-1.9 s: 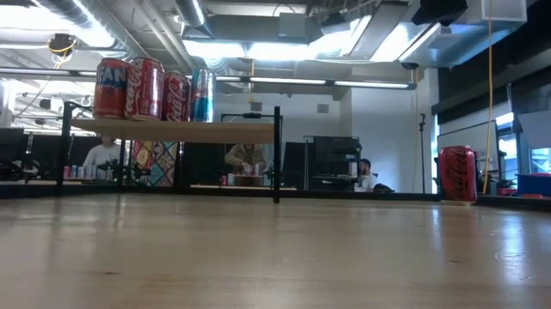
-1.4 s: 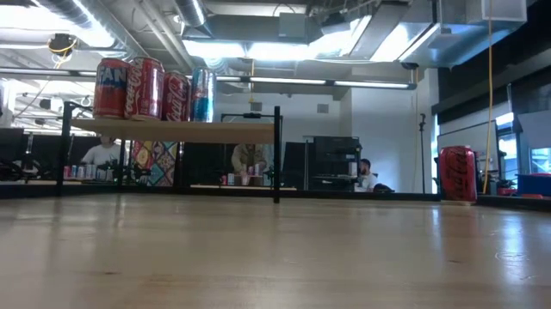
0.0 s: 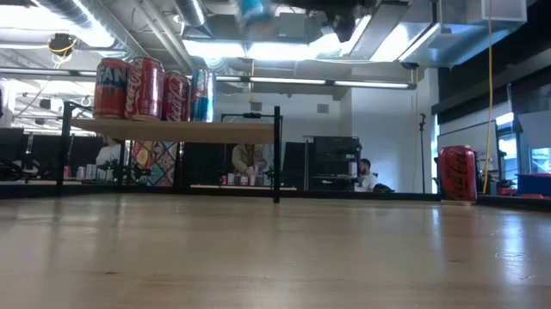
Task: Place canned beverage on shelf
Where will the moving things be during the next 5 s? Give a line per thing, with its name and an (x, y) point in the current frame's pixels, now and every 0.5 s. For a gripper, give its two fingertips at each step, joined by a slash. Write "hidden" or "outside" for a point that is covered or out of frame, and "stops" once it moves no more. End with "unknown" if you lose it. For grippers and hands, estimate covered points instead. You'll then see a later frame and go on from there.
slim blue Red Bull can: (255, 7) (197, 39) (190, 68) (194, 83) stops
robot's left gripper: outside (190, 26)/(208, 21) (186, 54)/(203, 53) (190, 70)/(206, 70) (187, 71)/(208, 70) (197, 54)/(218, 48) (203, 15)/(217, 3) outside outside outside outside
robot's right gripper: (291, 2)/(291, 3) (309, 16)/(309, 17) (313, 23)/(313, 24) (315, 27)/(315, 28) (314, 27)/(314, 28) (314, 25)/(314, 26) (318, 27)/(319, 28) (396, 81)/(397, 81) (418, 107)/(438, 104) (429, 123)/(448, 119) (439, 143)/(457, 135)

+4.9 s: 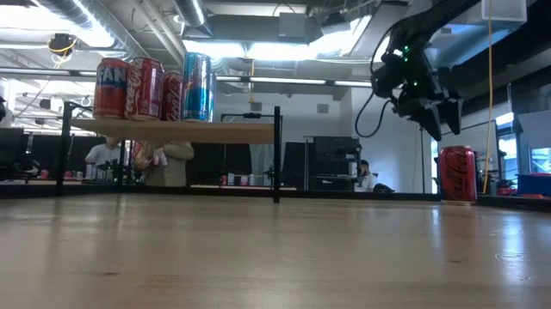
red Coca-Cola Zero can: (458, 175) (458, 175) (465, 174) (450, 174) (423, 173) (421, 173) (421, 173) (421, 173) (408, 154) (328, 76) (266, 15)
robot's left gripper: outside outside outside outside outside outside outside outside outside outside (220, 15)/(227, 2)
robot's right gripper: (439, 140)/(457, 133) (442, 153)/(458, 144) (456, 164)/(471, 156) (439, 163)/(453, 158) (411, 164)/(423, 159) (395, 123)/(409, 123) (406, 137)/(427, 139) (409, 156)/(431, 157) (406, 144)/(419, 144) (331, 64)/(342, 73) (277, 1)/(284, 21)

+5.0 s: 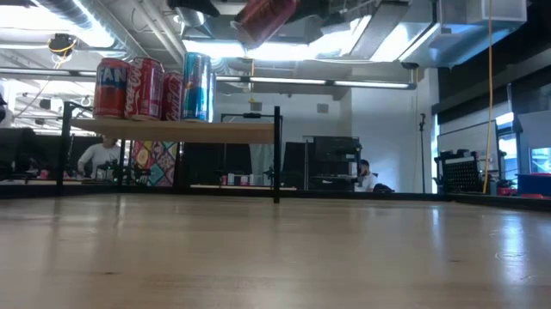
red Coca-Cola Zero can: (266, 15) (259, 10) (254, 42) (250, 83) (247, 117) (244, 116) (239, 115) stops
robot's left gripper: (220, 15)/(227, 2) (232, 23)/(235, 13) (212, 7)/outside outside stops
robot's right gripper: (277, 1)/(284, 21) outside/(267, 2) outside/(263, 10) (245, 51)/(248, 54) (252, 84)/(258, 85) (247, 99)/(257, 103) (236, 94)/(245, 102) (236, 98)/(246, 103) (231, 96)/(247, 105) (231, 113)/(245, 119) (230, 113)/(243, 120)

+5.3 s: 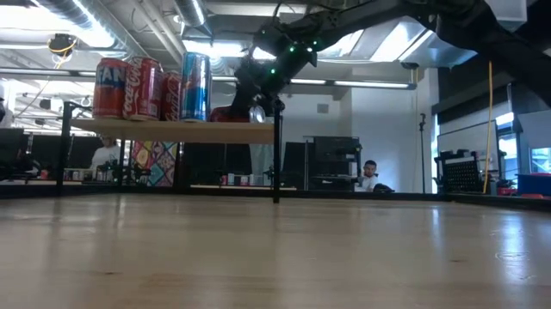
red Coca-Cola Zero can: (238, 115) (238, 115) (252, 71) (266, 27) hidden hidden hidden hidden hidden (231, 3) (264, 55)
robot's left gripper: outside outside outside outside outside outside outside outside outside outside (246, 53)/(250, 26)
robot's right gripper: (230, 115)/(245, 122) (231, 119)/(247, 124) (239, 88)/(251, 94) (261, 11)/(269, 22) outside outside outside outside outside outside/(294, 20) (339, 30)/(321, 71)

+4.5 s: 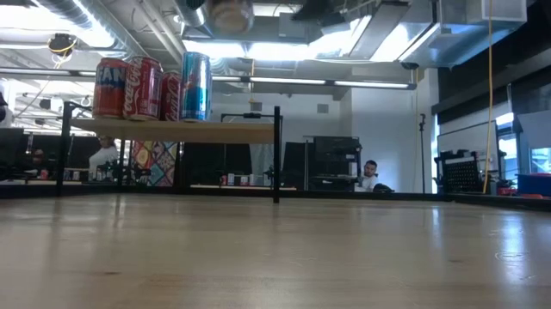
red Coca-Cola Zero can: (231, 3) (264, 55) (300, 113) (322, 153) (318, 154) (318, 154) (312, 153) (310, 154) (308, 152) (319, 149) (325, 155)
robot's left gripper: outside (246, 53)/(250, 26) (309, 112)/(326, 93) (320, 141)/(341, 127) (295, 46)/outside (281, 146)/(328, 104) (270, 173)/(318, 155) (258, 176)/(304, 157) (263, 160)/(313, 137) (237, 173)/(280, 165) (247, 156)/(290, 144)
robot's right gripper: outside/(294, 20) (339, 30)/(321, 71) (382, 46)/(362, 81) (392, 67)/(371, 98) (377, 67)/(358, 99) (339, 129)/(330, 144) (353, 121)/(333, 139) (361, 127)/(340, 134) (322, 125)/(314, 132) (342, 119)/(325, 135) (340, 122)/(324, 134)

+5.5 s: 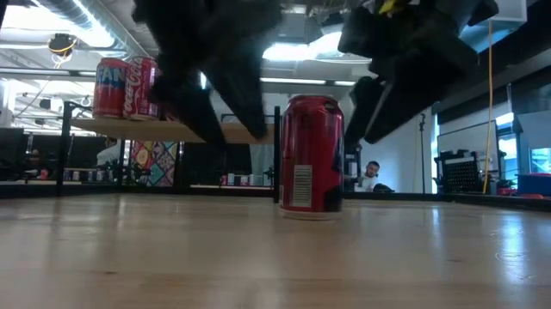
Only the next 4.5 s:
red Coca-Cola Zero can: (312, 157) (307, 157) (316, 156) (325, 155) (331, 154) (331, 154) (329, 154) (305, 86) (271, 48) (255, 70)
robot's left gripper: (229, 151)/(266, 141) (252, 139)/(286, 135) (255, 142)/(290, 128) (254, 144)/(289, 127) (244, 68)/(274, 18) (243, 57)/(272, 4) (241, 57)/(270, 0) outside outside outside
robot's right gripper: (364, 143)/(344, 147) (333, 134)/(326, 135) (351, 148)/(334, 141) (406, 137)/(367, 133) (366, 60)/(336, 90) (338, 90)/(315, 114) (320, 127)/(305, 140) (296, 45)/(285, 69) (266, 23)/(260, 42) (255, 50)/(247, 62)

